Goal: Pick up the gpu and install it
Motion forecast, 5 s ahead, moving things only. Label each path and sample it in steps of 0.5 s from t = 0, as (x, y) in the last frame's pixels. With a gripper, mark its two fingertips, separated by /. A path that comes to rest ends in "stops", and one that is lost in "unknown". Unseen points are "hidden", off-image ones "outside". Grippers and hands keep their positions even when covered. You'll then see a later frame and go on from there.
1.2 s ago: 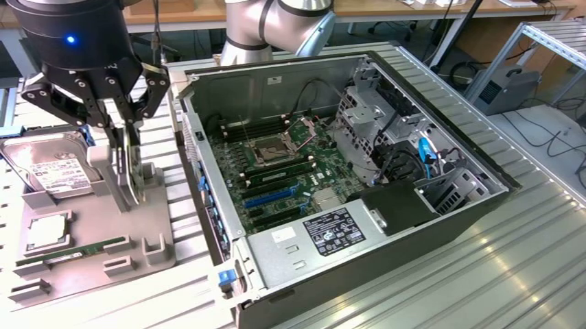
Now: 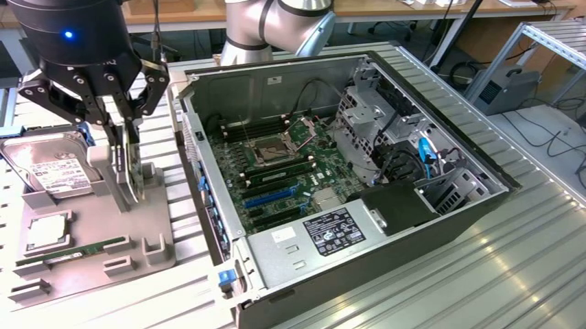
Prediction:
graphics card: (128, 159) (128, 158) (127, 156) (126, 155) (126, 153) (125, 152) (125, 151) stops

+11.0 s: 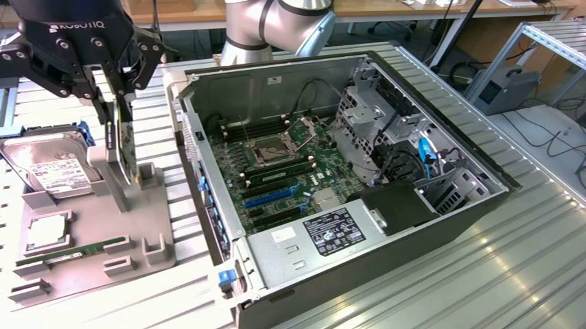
graphics card: (119, 135) (120, 135) (122, 135) (128, 134) (135, 133) (141, 131) (147, 130) (152, 128) (160, 126) (168, 124) (196, 119)
gripper: (126, 116)/(109, 118) (126, 116)/(110, 118) (129, 116)/(113, 118) (135, 115)/(119, 117) (141, 114)/(125, 116) (147, 113)/(131, 115) (153, 112)/(137, 114) (159, 111)/(144, 113) (166, 110)/(151, 112) (173, 106)/(158, 108) (199, 100)/(185, 101)

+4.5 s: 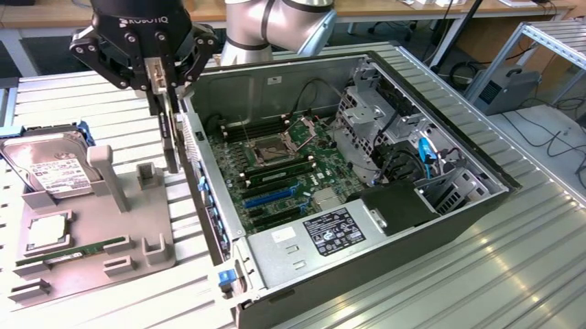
graphics card: (168, 124) (196, 119) (214, 115) (220, 114) (224, 114) (228, 113) (232, 113) (236, 113) (241, 112) (246, 112) (251, 111)
gripper: (173, 106)/(158, 108) (199, 100)/(185, 101) (218, 98)/(204, 100) (223, 98)/(210, 99) (227, 98)/(214, 99) (231, 97)/(218, 99) (235, 97)/(221, 99) (238, 97)/(225, 98) (242, 96)/(229, 98) (246, 96)/(233, 98) (250, 96)/(237, 97)

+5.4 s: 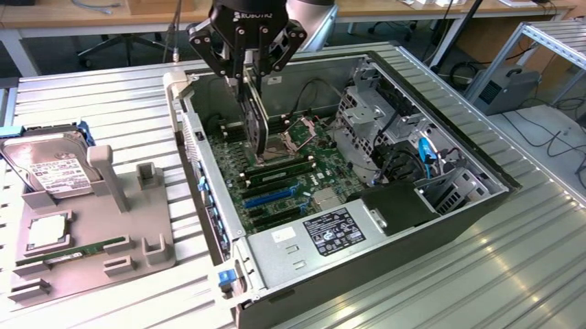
graphics card: (255, 111) (258, 110) (262, 110) (266, 109) (269, 109) (271, 109) (273, 109) (277, 109) (280, 109) (282, 110) (285, 111)
gripper: (255, 95)/(242, 97) (259, 95)/(246, 97) (262, 95)/(249, 97) (265, 95)/(253, 96) (268, 95)/(256, 96) (271, 95)/(258, 96) (273, 95)/(261, 96) (275, 95)/(263, 96) (278, 95)/(266, 96) (280, 95)/(268, 97) (283, 96)/(272, 98)

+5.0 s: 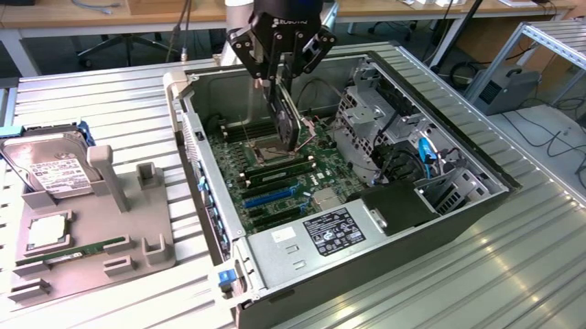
graphics card: (285, 111) (287, 111) (290, 112) (293, 113) (297, 114) (300, 115) (302, 116) (305, 117) (306, 119) stops
gripper: (283, 96)/(272, 98) (286, 97)/(274, 98) (288, 98)/(276, 99) (291, 99)/(280, 100) (295, 99)/(283, 101) (298, 100)/(287, 102) (300, 101)/(290, 102) (303, 101)/(293, 103) (305, 103)/(294, 105) (304, 106)/(294, 107) (304, 108)/(293, 110)

